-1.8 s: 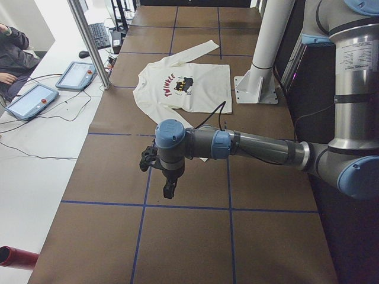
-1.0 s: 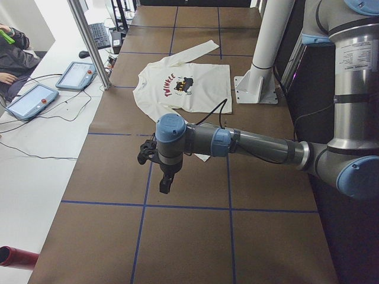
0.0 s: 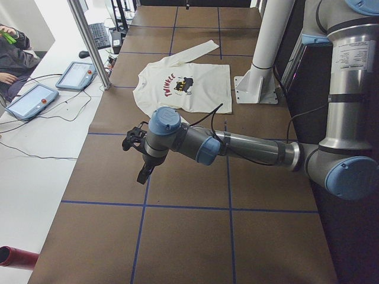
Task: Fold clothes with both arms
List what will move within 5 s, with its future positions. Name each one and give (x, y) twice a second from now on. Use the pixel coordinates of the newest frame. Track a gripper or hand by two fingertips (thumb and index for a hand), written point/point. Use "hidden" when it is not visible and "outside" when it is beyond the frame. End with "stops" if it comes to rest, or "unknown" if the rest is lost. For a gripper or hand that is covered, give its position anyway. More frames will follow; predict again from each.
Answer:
hand on the left: (12, 30)/(16, 33) (13, 32)/(17, 35) (15, 33)/(17, 38) (16, 35)/(18, 40) (15, 35)/(16, 41) (14, 36)/(14, 41) (13, 35)/(13, 40) (11, 33)/(13, 38) (10, 31)/(13, 35) stops
robot's right gripper: (187, 10)/(185, 7) (197, 23)/(196, 21) (205, 34)/(205, 31) (209, 42)/(209, 39) (210, 42)/(210, 39) (210, 42)/(210, 41) (210, 42)/(210, 42) (203, 39)/(203, 39) (186, 36)/(186, 36) (167, 34)/(167, 34) (156, 44)/(156, 44)

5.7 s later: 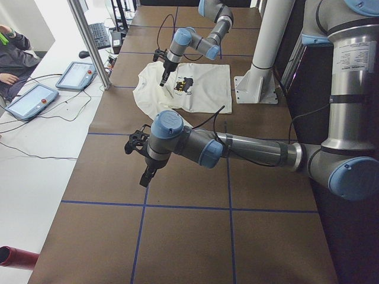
hand on the left: (8, 29)/(12, 33) (8, 29)/(12, 33) (8, 29)/(12, 33) (8, 29)/(13, 33) (9, 29)/(13, 34) (9, 30)/(14, 35) (9, 30)/(13, 34) (9, 30)/(14, 35) (11, 31)/(15, 35) (13, 32)/(17, 36) (14, 33)/(18, 37)
robot's left gripper: (146, 183)/(157, 165) (146, 184)/(157, 165) (140, 175)/(153, 157) (141, 159)/(156, 144) (168, 150)/(180, 136) (187, 144)/(196, 131) (205, 147)/(213, 135) (213, 150)/(219, 139) (213, 152)/(218, 145) (214, 149)/(215, 148) (210, 148)/(210, 148)
robot's right gripper: (161, 86)/(161, 86) (157, 88)/(157, 88) (148, 86)/(152, 80) (147, 68)/(151, 61) (158, 43)/(158, 36) (176, 24)/(174, 19) (186, 16)/(183, 10) stops

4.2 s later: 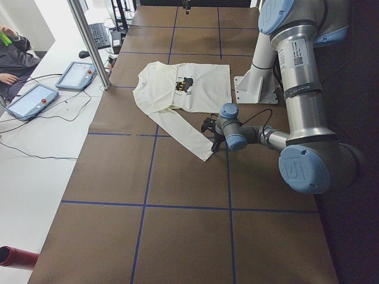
cream long-sleeve shirt: (180, 95) (180, 95) (180, 94) (180, 93) (180, 92) (180, 90) (181, 88) stops
robot's left gripper: (214, 152)/(217, 145) (214, 149)/(214, 149) (206, 147)/(206, 147) (184, 131)/(184, 131) (170, 96)/(170, 96) (159, 66)/(159, 66) (165, 59)/(165, 59) (173, 62)/(173, 62) (175, 58)/(175, 58) (174, 53)/(176, 49) (163, 57)/(168, 48)
robot's right gripper: (187, 15)/(184, 10) (187, 15)/(184, 10) (187, 15)/(184, 10) (187, 15)/(184, 10) (187, 15)/(184, 10) (187, 15)/(184, 9) (187, 14)/(185, 9) (187, 14)/(185, 9) (187, 14)/(185, 9) (186, 14)/(184, 9) (180, 16)/(177, 10)

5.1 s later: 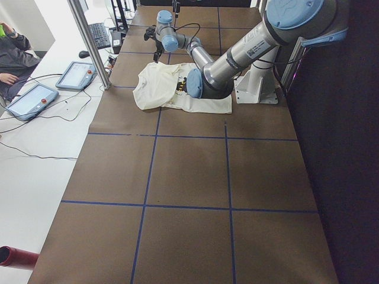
robot's left gripper: (158, 62)/(163, 53) (142, 84)/(151, 76) (131, 102)/(144, 94) (130, 108)/(143, 99) (131, 109)/(143, 100) (131, 108)/(143, 99) (132, 106)/(143, 97) (133, 103)/(144, 94) (133, 102)/(144, 93) (147, 100)/(155, 89) (175, 98)/(180, 86)
robot's right gripper: (177, 18)/(175, 13) (171, 34)/(169, 28) (165, 59)/(166, 52) (166, 72)/(168, 65) (168, 76)/(169, 69) (168, 74)/(169, 71) (166, 67)/(166, 67) (163, 60)/(163, 60) (163, 61)/(163, 61) (167, 63)/(166, 56) (186, 58)/(188, 52)

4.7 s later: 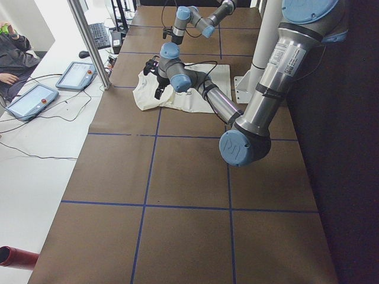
robot's left gripper: (159, 99)/(166, 87) (187, 100)/(190, 88) (207, 107)/(207, 96) (224, 112)/(222, 104) (230, 113)/(229, 107) (230, 110)/(230, 109) (229, 110)/(229, 110) (230, 107)/(230, 107) stops
robot's right gripper: (173, 61)/(174, 54) (197, 57)/(200, 52) (218, 59)/(221, 55) (225, 59)/(227, 57) (225, 59)/(227, 56) (224, 60)/(227, 56) (224, 61)/(226, 58) (224, 64)/(227, 62) stops

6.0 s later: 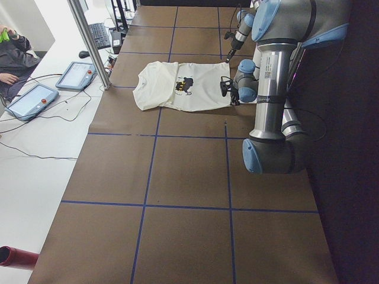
cream long-sleeve shirt: (181, 86) (185, 85) (189, 84) (188, 84) (181, 86) (177, 87) stops
robot's left gripper: (232, 104)/(231, 104) (239, 88)/(239, 88) (241, 77)/(241, 77) (217, 75)/(217, 75) (185, 79)/(185, 79) (165, 89)/(165, 89) (157, 104)/(157, 104) (158, 108)/(158, 108) (162, 106)/(164, 98) (180, 112)/(183, 100) (193, 114)/(195, 104)
robot's right gripper: (226, 63)/(226, 63) (228, 49)/(228, 49) (227, 37)/(227, 37) (205, 37)/(206, 37) (183, 37)/(183, 37) (172, 45)/(172, 45) (167, 57)/(167, 57) (169, 62)/(169, 61) (165, 59)/(167, 54) (164, 55)/(167, 49) (164, 55)/(166, 48)

